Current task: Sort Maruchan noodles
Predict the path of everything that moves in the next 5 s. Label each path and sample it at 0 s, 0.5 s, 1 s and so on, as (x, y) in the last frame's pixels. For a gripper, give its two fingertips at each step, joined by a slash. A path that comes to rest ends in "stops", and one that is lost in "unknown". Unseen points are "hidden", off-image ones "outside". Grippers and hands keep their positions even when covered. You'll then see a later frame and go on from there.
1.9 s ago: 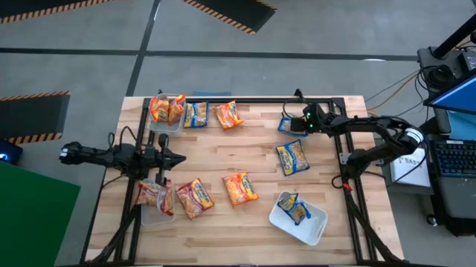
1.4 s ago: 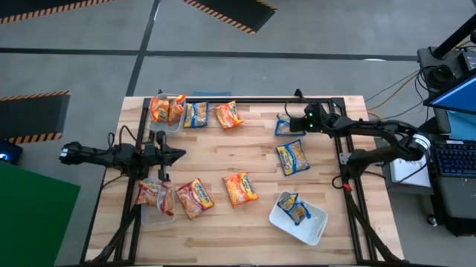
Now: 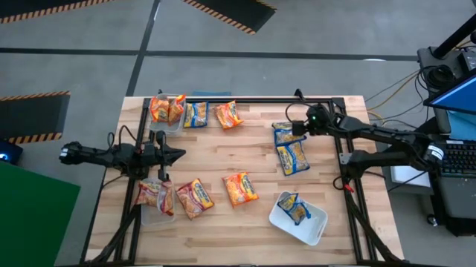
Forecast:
blue ramen packet: (288, 133) (287, 133) (281, 133) (275, 132) (271, 132) (268, 133) (267, 136) (265, 139) stops
robot's right gripper: (295, 127)/(303, 126) (293, 131)/(304, 130) (284, 131)/(290, 130) (283, 128)/(284, 128) (275, 128)/(275, 128) (269, 132)/(269, 132) (268, 139)/(269, 138) (271, 134)/(277, 133) (278, 149)/(283, 147) (291, 162)/(291, 162) (284, 144)/(284, 144)

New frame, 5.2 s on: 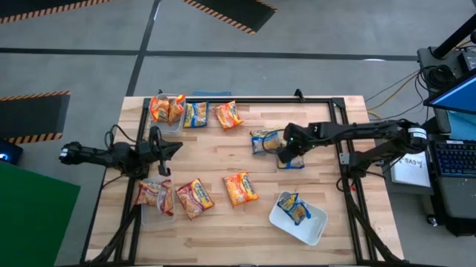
robot's left gripper: (182, 144)/(182, 144) (181, 139)/(181, 139) (180, 139)/(180, 139) (179, 138)/(179, 138) (179, 138)/(179, 138) (174, 138)/(174, 138) (172, 137)/(172, 137) (183, 136)/(183, 136) (204, 131)/(204, 131) (210, 125)/(210, 125) (205, 121)/(205, 121)
robot's right gripper: (286, 154)/(286, 154) (283, 151)/(283, 151) (277, 141)/(277, 141) (257, 135)/(257, 135) (253, 136)/(253, 136) (253, 135)/(253, 135) (253, 133)/(253, 133) (255, 128)/(255, 128) (263, 120)/(263, 120) (265, 118)/(267, 117) (261, 117)/(267, 115)

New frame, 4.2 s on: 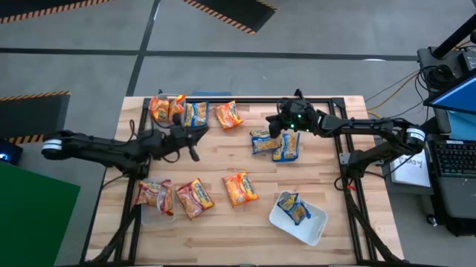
orange ramen packet: (228, 115) (228, 115) (228, 115) (228, 115) (228, 115) (229, 116) (226, 133) (224, 146) stops
robot's left gripper: (209, 128)/(209, 128) (207, 123)/(207, 123) (204, 118)/(204, 118) (204, 118)/(204, 118) (205, 118)/(205, 118) (207, 120)/(207, 120) (213, 129)/(214, 131) (219, 134)/(223, 145) (219, 134)/(224, 146) (224, 143)/(226, 152) (224, 146)/(225, 148)
robot's right gripper: (266, 118)/(266, 118) (264, 118)/(268, 117) (253, 113)/(261, 110) (234, 113)/(243, 108) (230, 118)/(239, 114) (233, 117)/(234, 116) (229, 137)/(229, 137) (231, 146)/(231, 146) stops

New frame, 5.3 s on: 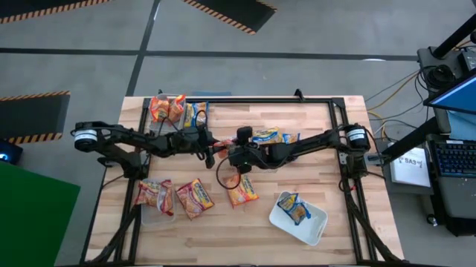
orange ramen packet: (225, 148) (225, 135) (196, 109) (178, 102) (171, 108) (169, 111) stops
robot's left gripper: (225, 145)/(226, 147) (217, 134)/(218, 136) (188, 109)/(189, 110) (164, 102)/(167, 103) (163, 114)/(166, 114) (165, 116)/(168, 117) (164, 114)/(168, 116) (161, 112)/(169, 115) (159, 111)/(167, 114) (163, 123)/(168, 124) (162, 117)/(166, 118)
robot's right gripper: (232, 146)/(233, 140) (238, 132)/(240, 124) (251, 123)/(254, 116) (257, 118)/(262, 111) (258, 117)/(263, 111) (260, 117)/(265, 111) (269, 125)/(273, 118) (269, 125)/(273, 120) (268, 128)/(272, 123) stops

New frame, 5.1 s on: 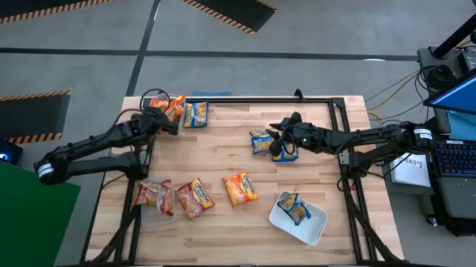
robot's left gripper: (161, 117)/(166, 118) (158, 108)/(167, 110) (174, 100)/(182, 102) (191, 109)/(196, 115) (199, 126)/(201, 132) (201, 126)/(203, 132) (208, 133)/(210, 139) (220, 135)/(223, 141) (238, 137)/(240, 143) (247, 141)/(249, 147) (246, 138)/(249, 143)
robot's right gripper: (266, 129)/(269, 125) (266, 126)/(269, 122) (271, 119)/(272, 117) (264, 121)/(264, 120) (258, 140)/(258, 139) (270, 156)/(270, 156) (273, 145)/(274, 145) (277, 143)/(281, 141) (271, 137)/(279, 133) (258, 139)/(265, 135) (256, 135)/(258, 134)

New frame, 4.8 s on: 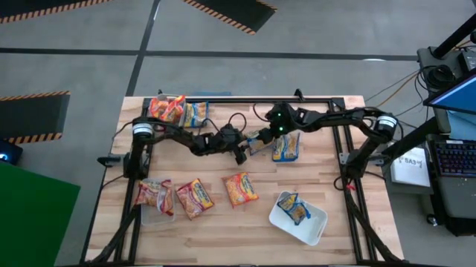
blue ramen packet: (260, 142) (259, 135) (264, 154) (273, 189) (280, 211) (286, 213) (291, 215) stops
robot's left gripper: (247, 139)/(250, 145) (246, 137)/(248, 143) (231, 124)/(234, 130) (220, 124)/(223, 131) (223, 135)/(225, 142) (225, 142)/(226, 149) (226, 139)/(227, 147) (226, 140)/(227, 148) (226, 141)/(227, 149) (227, 145)/(228, 153) (224, 163)/(223, 171)
robot's right gripper: (256, 137)/(260, 135) (257, 133)/(257, 132) (262, 128)/(262, 128) (274, 178)/(274, 178) (287, 227)/(287, 227) (296, 217)/(296, 217) (289, 215)/(289, 215) (287, 215)/(288, 212) (283, 204)/(285, 200) (274, 167)/(274, 167) (261, 168)/(261, 168)

